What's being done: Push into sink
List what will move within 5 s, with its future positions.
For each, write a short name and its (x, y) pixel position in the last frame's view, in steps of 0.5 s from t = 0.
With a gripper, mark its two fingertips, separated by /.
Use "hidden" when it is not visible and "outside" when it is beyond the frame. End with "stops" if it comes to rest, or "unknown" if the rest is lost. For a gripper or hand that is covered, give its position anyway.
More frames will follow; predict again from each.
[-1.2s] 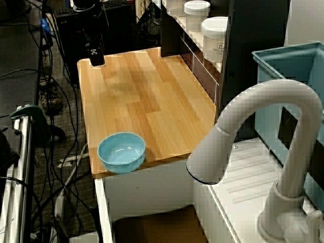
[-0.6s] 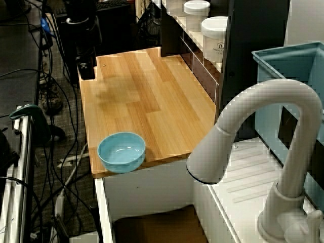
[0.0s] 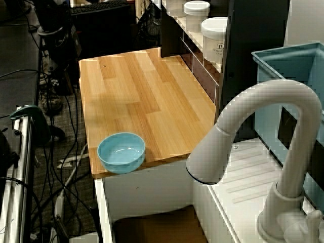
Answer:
light blue bowl: (121, 152) (121, 152) (121, 152) (121, 152) (123, 153) (132, 169) (163, 211) (177, 208) stops
black robot gripper: (65, 95)/(74, 83) (75, 118)/(86, 98) (79, 134)/(93, 115) (85, 140)/(102, 122) (95, 143)/(114, 127) (105, 150)/(125, 134) (113, 159)/(134, 143) (118, 168)/(138, 149) (122, 171)/(141, 150) stops

